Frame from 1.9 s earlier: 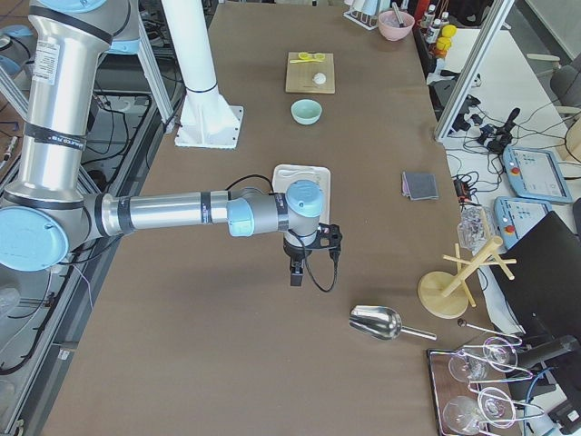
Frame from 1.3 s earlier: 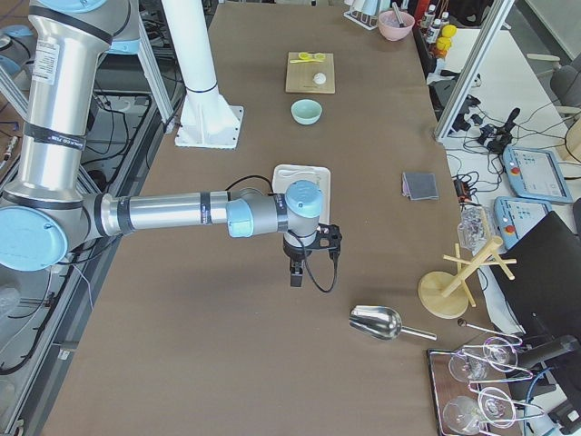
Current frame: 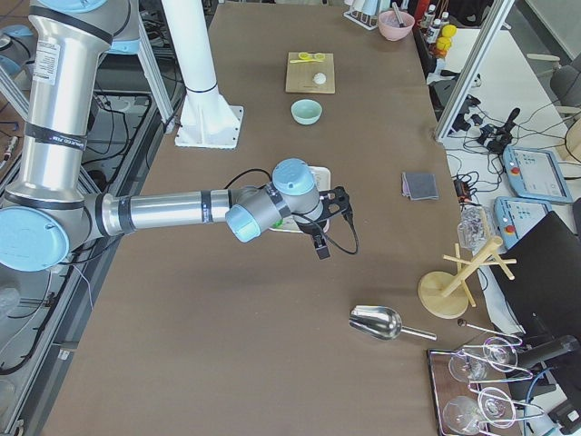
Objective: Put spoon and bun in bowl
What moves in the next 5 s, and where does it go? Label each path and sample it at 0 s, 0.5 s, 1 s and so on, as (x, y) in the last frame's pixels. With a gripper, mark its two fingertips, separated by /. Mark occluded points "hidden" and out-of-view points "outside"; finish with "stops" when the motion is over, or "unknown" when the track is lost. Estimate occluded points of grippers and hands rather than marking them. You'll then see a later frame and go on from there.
robot's left gripper: outside/(325, 5) (334, 3)/(326, 9) (330, 17)/(323, 21) stops
robot's right gripper: (318, 224)/(327, 251) (323, 204)/(328, 229) (320, 179)/(321, 201) (306, 163)/(307, 179) (294, 163)/(297, 174) (300, 168)/(303, 173) stops

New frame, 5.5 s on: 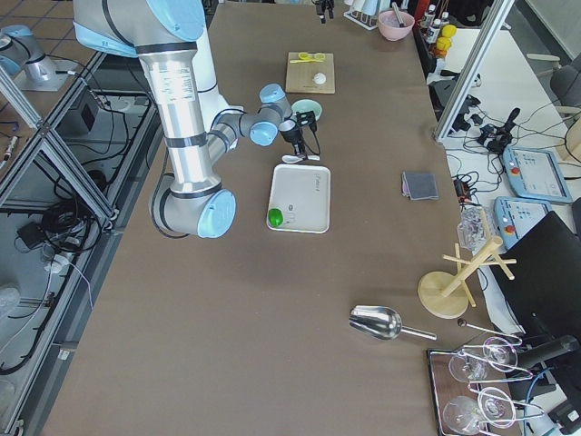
white spoon: (300, 158) (304, 140) (308, 123) (310, 112) (307, 115) hidden hidden hidden hidden hidden hidden
robot's left gripper: (330, 21)/(322, 25) (330, 21)/(322, 25) (331, 21)/(323, 25) (330, 22)/(322, 27) (330, 22)/(322, 27) (330, 23)/(323, 27) (330, 34)/(322, 38) (329, 59)/(320, 64) (326, 71)/(317, 77) (323, 79)/(315, 84) (322, 82)/(320, 83)
robot's right gripper: (305, 157)/(306, 160) (309, 128)/(308, 131) (312, 113)/(309, 116) (313, 111)/(311, 113) (309, 111)/(307, 113) (314, 106)/(304, 116) (318, 108)/(310, 122) (323, 131)/(323, 147) (324, 145)/(327, 163) stops

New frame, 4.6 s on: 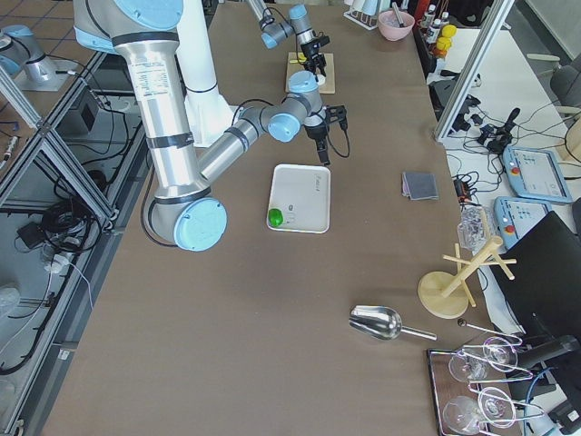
white round bun: (320, 79) hidden hidden hidden hidden hidden (301, 109) stops
robot's left gripper: (322, 79)/(315, 84) (323, 83)/(321, 84) (315, 98)/(313, 99) (310, 105)/(307, 106) (316, 98)/(309, 99) (333, 62)/(327, 66) (340, 22)/(332, 27) outside/(333, 1) outside outside outside
robot's right gripper: (325, 146)/(327, 164) (325, 146)/(327, 164) (325, 146)/(327, 164) (325, 147)/(326, 165) (326, 149)/(328, 166) (331, 169)/(337, 187) (329, 218)/(337, 243) (311, 255)/(320, 284) (299, 266)/(303, 297) stops

